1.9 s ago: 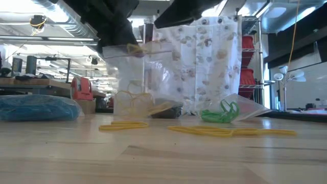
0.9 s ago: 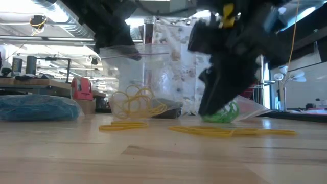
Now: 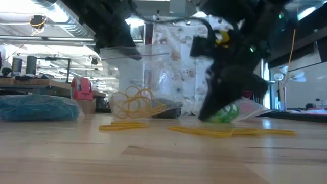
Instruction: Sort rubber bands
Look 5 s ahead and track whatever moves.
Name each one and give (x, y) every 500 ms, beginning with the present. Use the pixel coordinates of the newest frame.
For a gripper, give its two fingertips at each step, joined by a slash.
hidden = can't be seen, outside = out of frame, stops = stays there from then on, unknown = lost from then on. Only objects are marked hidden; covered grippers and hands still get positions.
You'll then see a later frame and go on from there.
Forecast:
clear zip bag with yellow rubber bands: (137, 81) (137, 82) (137, 82) (137, 82) (137, 82) (136, 83) (136, 83) (135, 83) (133, 84) (132, 85) (131, 85)
yellow rubber band: (138, 102) (138, 102) (138, 103) (137, 103) (137, 103) (137, 103) (137, 103) (135, 104) (133, 105) (131, 106) (130, 106)
yellow rubber band: (244, 129) (204, 90) (176, 46) (165, 22) (151, 23) (155, 36) (149, 56) (143, 89) (139, 106) (137, 107) (136, 107)
robot's right gripper: (201, 119)/(201, 119) (185, 60)/(185, 60) (165, 10)/(165, 10) outside outside outside (148, 19)/(148, 19) (148, 12)/(151, 13) (188, 79)/(188, 85) (181, 129)/(186, 130) (177, 134)/(178, 134)

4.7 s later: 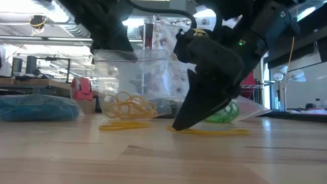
clear zip bag with yellow rubber bands: (131, 85) (130, 85) (127, 82) (127, 81) (127, 80) (127, 80) (124, 77) (115, 72) (106, 66) (108, 67) (113, 69)
yellow rubber band: (130, 106) (129, 106) (126, 105) (126, 105) (127, 104) (127, 104) (123, 101) (113, 94) (103, 87) (107, 90) (115, 94)
yellow rubber band: (136, 107) (136, 107) (133, 107) (133, 107) (134, 106) (134, 106) (130, 104) (120, 97) (110, 90) (116, 94) (126, 97)
yellow rubber band: (208, 131) (208, 129) (154, 65) (149, 21) (140, 24) (126, 52) (124, 91) (115, 90) (105, 89) (110, 94) (117, 98)
robot's left gripper: (136, 61)/(136, 61) (136, 61)/(136, 61) (133, 57)/(133, 57) (134, 54)/(134, 54) (134, 54)/(134, 54) (134, 54)/(134, 54) (129, 47)/(129, 47) (111, 39)/(111, 39) (110, 40)/(110, 40) (110, 41)/(110, 41) (124, 40)/(124, 40)
robot's right gripper: (179, 139)/(183, 138) (178, 127)/(178, 127) (159, 29)/(159, 29) outside outside (141, 7)/(141, 7) outside/(152, 7) (142, 98)/(149, 99) (135, 127)/(140, 126) (151, 90)/(151, 90) outside

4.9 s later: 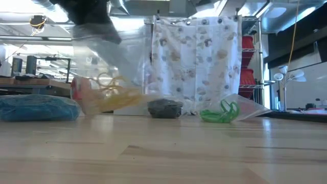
clear zip bag with yellow rubber bands: (111, 70) (120, 65) (129, 60) (135, 56) (130, 56) (126, 55) (135, 50) stops
yellow rubber band: (113, 95) (121, 91) (128, 88) (133, 85) (131, 87) (128, 88) (136, 80) (136, 81) (136, 81) (136, 81) (137, 83)
yellow rubber band: (124, 98) (133, 93) (141, 88) (148, 83) (149, 81) (150, 79) (159, 67) (160, 68) (160, 67) (159, 68) (159, 72)
yellow rubber band: (116, 99) (122, 95) (129, 91) (133, 88) (131, 90) (128, 91) (139, 83) (139, 84) (139, 84) (139, 84) (139, 87)
yellow rubber band: hidden hidden hidden hidden hidden (111, 25) (118, 35) (119, 37) (134, 60) (136, 62) (138, 67)
robot's left gripper: (119, 42)/(119, 42) (135, 30)/(135, 30) (138, 26)/(138, 26) (136, 29)/(136, 29) (133, 26)/(133, 25) (131, 28)/(131, 28) (136, 20)/(136, 20) (136, 20)/(136, 20) (136, 20)/(136, 20) (136, 20)/(136, 20) (135, 17)/(135, 17)
robot's right gripper: outside outside outside (136, 2)/(138, 5) (182, 9)/(181, 14) outside outside outside outside outside outside/(163, 6)

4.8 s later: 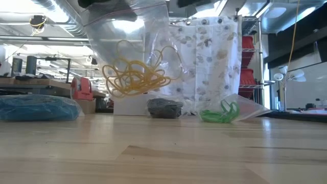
clear zip bag with yellow rubber bands: (134, 50) (135, 55) (135, 59) (135, 62) (136, 64) (137, 65) (140, 65) (144, 65) (142, 62) (141, 59) (144, 60)
yellow rubber band: (135, 81) (139, 87) (142, 92) (144, 95) (144, 96) (145, 97) (145, 97) (146, 98) (141, 94) (139, 91) (143, 92)
yellow rubber band: (158, 68) (160, 76) (162, 84) (165, 86) (168, 85) (170, 85) (171, 84) (173, 82) (168, 79) (167, 77) (169, 78)
yellow rubber band: (138, 84) (140, 90) (143, 95) (144, 98) (145, 99) (146, 100) (146, 101) (146, 102) (141, 98) (139, 95) (143, 96)
yellow rubber band: (138, 62) (138, 73) (139, 84) (140, 89) (141, 90) (142, 91) (141, 92) (141, 93) (135, 90) (133, 87) (137, 87)
robot's left gripper: (136, 19)/(136, 19) (134, 15)/(134, 15) (128, 15)/(128, 15) (128, 1)/outside outside (149, 30)/(149, 16) (146, 40)/(145, 26) (146, 49)/(145, 43) (142, 38)/(142, 38) (144, 36)/(144, 36) (147, 34)/(147, 34)
robot's right gripper: (179, 1)/(179, 6) (151, 8)/(154, 13) (154, 16)/(154, 16) (162, 28)/(162, 28) (163, 29)/(163, 29) (163, 29)/(163, 29) (162, 28)/(163, 29) (155, 18)/(160, 25) outside/(192, 6) (171, 15)/(175, 20) (163, 23)/(163, 24)

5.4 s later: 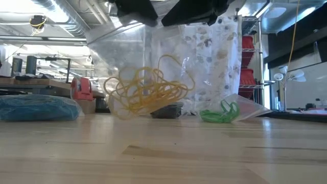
clear zip bag with yellow rubber bands: (146, 61) (148, 61) (148, 61) (149, 59) (153, 59) (155, 59) (156, 60) stops
yellow rubber band: (146, 92) (147, 92) (147, 92) (149, 89) (152, 89) (153, 90) (154, 91) (156, 93) stops
yellow rubber band: (146, 96) (147, 96) (147, 96) (148, 93) (151, 93) (151, 94) (153, 95) (155, 96) stops
yellow rubber band: (139, 87) (141, 87) (141, 87) (142, 84) (146, 85) (147, 86) (148, 88) (150, 89) stops
robot's left gripper: (155, 27)/(155, 22) (151, 33)/(151, 32) (150, 32)/(150, 32) (152, 27)/(152, 27) (146, 33)/(145, 30) (141, 37)/(141, 37) (135, 43)/(133, 41) (129, 43)/(127, 41) (128, 42)/(128, 42) (124, 46)/(123, 45) (120, 50)/(120, 50)
robot's right gripper: (164, 24)/(164, 24) (164, 25)/(164, 25) (162, 12)/(164, 16) (157, 18)/(158, 20) (159, 21)/(159, 21) (159, 22)/(159, 22) stops

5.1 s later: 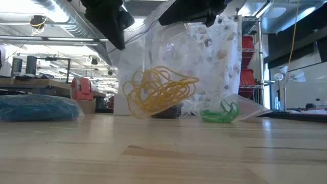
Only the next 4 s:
clear zip bag with yellow rubber bands: (158, 61) (155, 65) (152, 69) (157, 78) (177, 97) (186, 108) stops
yellow rubber band: (157, 93) (152, 96) (148, 99) (151, 103) (167, 111) (176, 115) stops
yellow rubber band: (173, 84) (168, 88) (163, 92) (163, 99) (176, 110) (183, 116) stops
yellow rubber band: (156, 96) (152, 99) (147, 103) (150, 107) (165, 113) (173, 117) stops
yellow rubber band: (152, 89) (148, 93) (143, 96) (147, 101) (165, 110) (174, 114) stops
robot's left gripper: (121, 50)/(121, 50) (117, 54)/(113, 53) (111, 65)/(111, 65) (98, 57)/(98, 57) (91, 39)/(91, 39) (100, 26)/(100, 26) (116, 9)/(116, 9) (106, 26)/(106, 26) (95, 37)/(95, 37)
robot's right gripper: (161, 24)/(161, 24) (161, 24)/(161, 24) (162, 28)/(162, 28) (168, 37)/(168, 37) (198, 73)/(198, 73) (208, 57)/(207, 58) (217, 23)/(216, 24) (239, 33)/(239, 34) (250, 36)/(250, 37)

